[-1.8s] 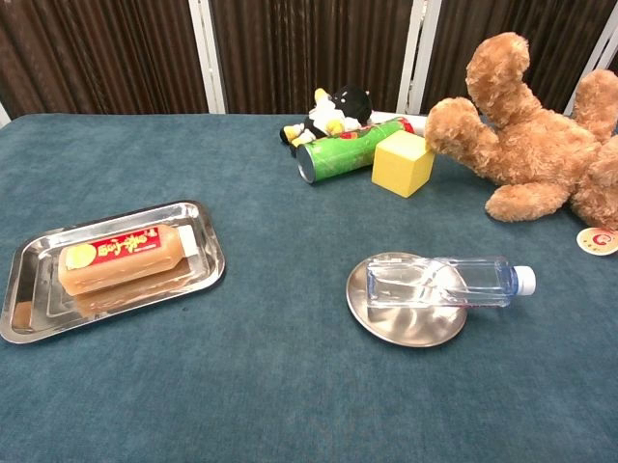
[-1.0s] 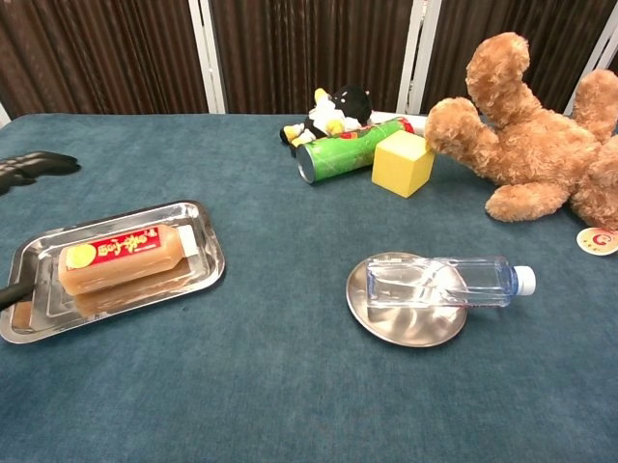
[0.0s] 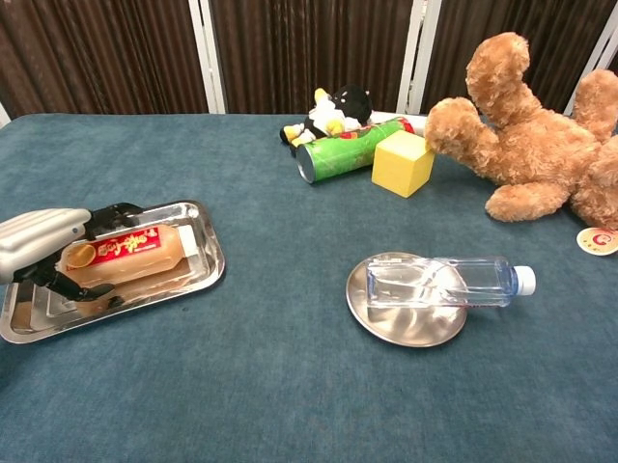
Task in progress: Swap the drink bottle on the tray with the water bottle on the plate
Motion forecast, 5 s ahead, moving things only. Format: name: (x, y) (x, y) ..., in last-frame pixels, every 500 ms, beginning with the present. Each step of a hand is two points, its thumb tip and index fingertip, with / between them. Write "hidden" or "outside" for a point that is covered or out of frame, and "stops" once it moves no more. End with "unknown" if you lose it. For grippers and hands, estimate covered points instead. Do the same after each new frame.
orange drink bottle with red label: (127, 258) (150, 220) (282, 196) (319, 206) (347, 213) stops
clear water bottle: (448, 282) (448, 282) (448, 282) (448, 282) (448, 282) (448, 282) (448, 282) (444, 283) (380, 301) (285, 330) (245, 329)
left robot hand: (114, 287)/(143, 210) (145, 251)/(163, 192) (269, 224)/(291, 168) (297, 223)/(320, 163) (289, 222)/(315, 157) (210, 221)/(242, 147) outside outside outside outside outside
right robot hand: outside outside outside outside outside (575, 334)/(519, 226) (443, 332)/(404, 238) (404, 314)/(393, 255) (336, 332)/(328, 267) (249, 373)/(222, 288) (230, 382)/(182, 281)

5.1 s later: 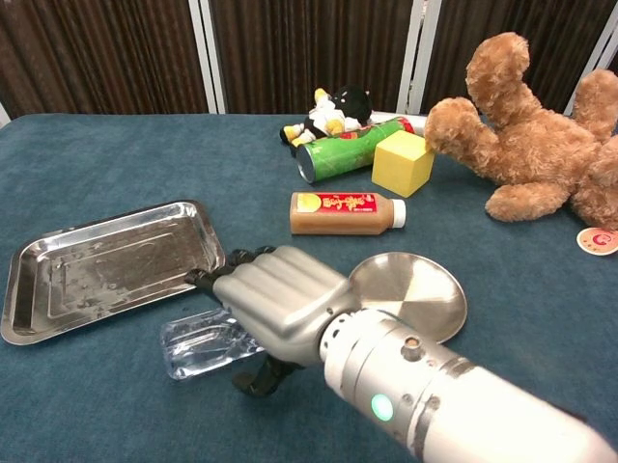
orange drink bottle with red label: (347, 213) (347, 213) (347, 206) (345, 209) (342, 209) (376, 210) (429, 237) (440, 281) (425, 288) stops
left robot hand: outside outside outside outside outside outside outside outside (0, 270)/(5, 150) (66, 316)/(125, 202) (184, 354)/(244, 251)
right robot hand: (233, 379)/(185, 278) (291, 231)/(266, 148) (326, 221)/(299, 152) (331, 231)/(314, 170) (331, 232)/(322, 178) (361, 233)/(350, 178) (412, 263)/(393, 205) (437, 309)/(396, 233) (475, 305)/(414, 199) (607, 286)/(576, 174) outside

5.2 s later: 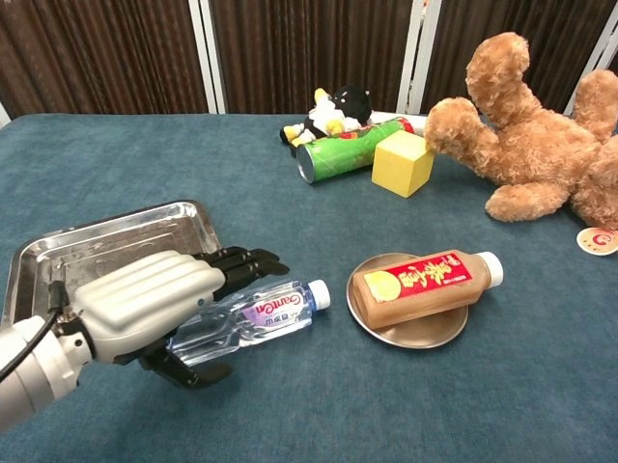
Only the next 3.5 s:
clear water bottle: (243, 324) (243, 324) (238, 308) (158, 250) (116, 246) (102, 252) (108, 261) (110, 263)
left robot hand: (231, 368)/(289, 270) (242, 356)/(288, 262) (239, 335)/(276, 258) (157, 274)/(201, 211) (116, 268)/(158, 212) (98, 268)/(141, 195) (67, 265)/(116, 178) outside

